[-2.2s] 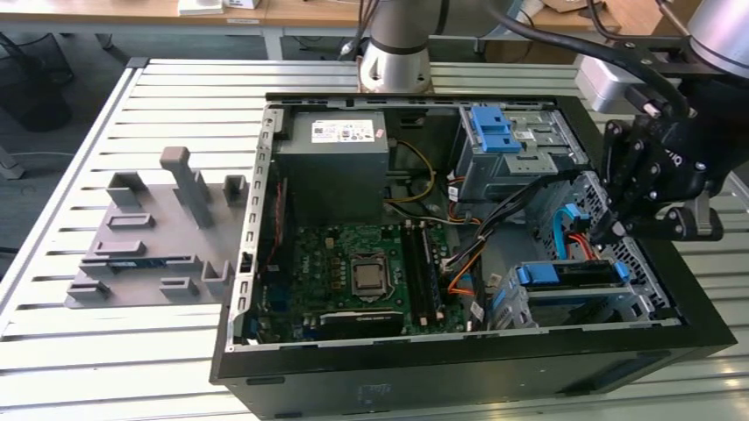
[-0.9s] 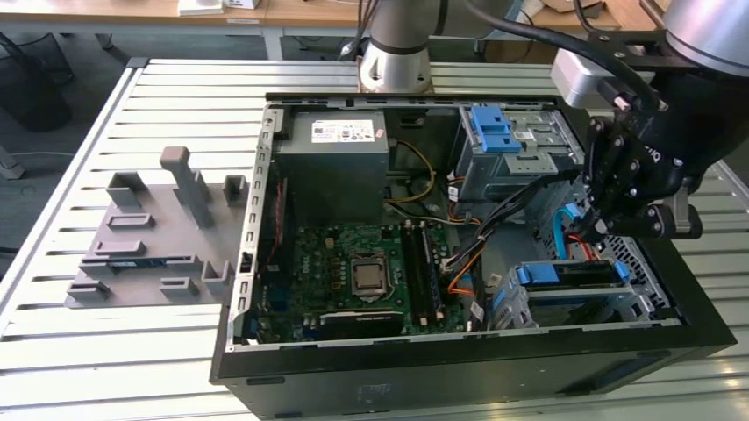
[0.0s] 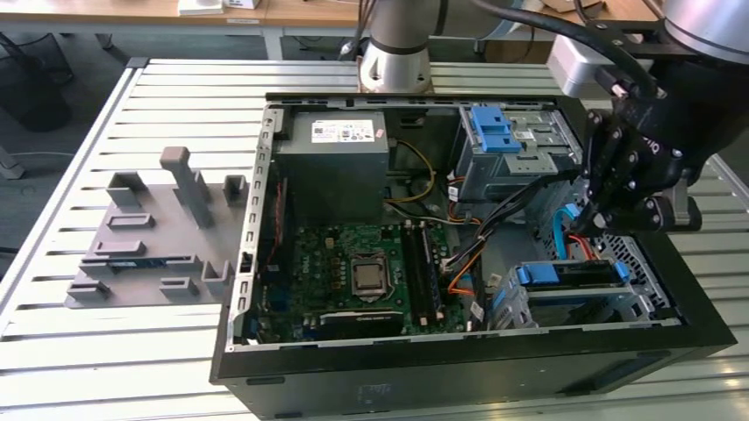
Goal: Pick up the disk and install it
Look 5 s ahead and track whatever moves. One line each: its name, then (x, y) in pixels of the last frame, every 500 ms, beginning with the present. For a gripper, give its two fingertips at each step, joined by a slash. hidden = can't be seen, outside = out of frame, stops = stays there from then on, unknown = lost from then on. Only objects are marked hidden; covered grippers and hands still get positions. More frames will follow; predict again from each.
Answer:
gripper: (587, 231)/(587, 232) (588, 226)/(588, 227) (585, 219)/(585, 219) (581, 212)/(582, 212) (581, 212)/(581, 212) (580, 210)/(583, 216) (580, 212)/(584, 219) (578, 211)/(584, 223) (576, 213)/(582, 225) stops

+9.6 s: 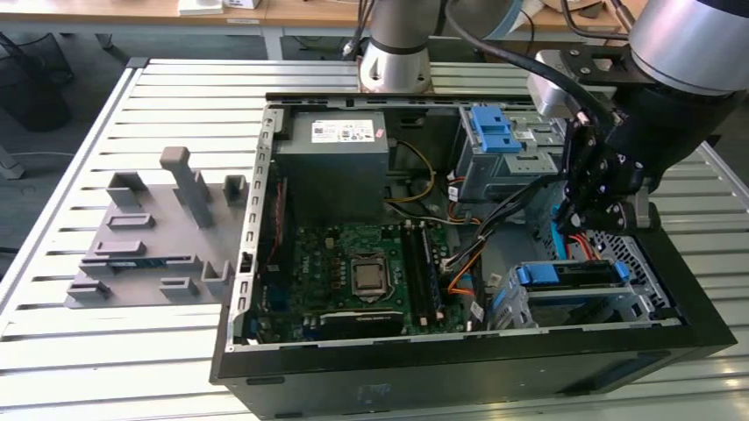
gripper: (565, 224)/(567, 229) (564, 222)/(566, 228) (566, 228)/(568, 234) (567, 237)/(569, 242) (567, 243)/(569, 249) (566, 245)/(568, 251) (566, 246)/(568, 252) (567, 250)/(569, 256) (570, 253)/(572, 259) stops

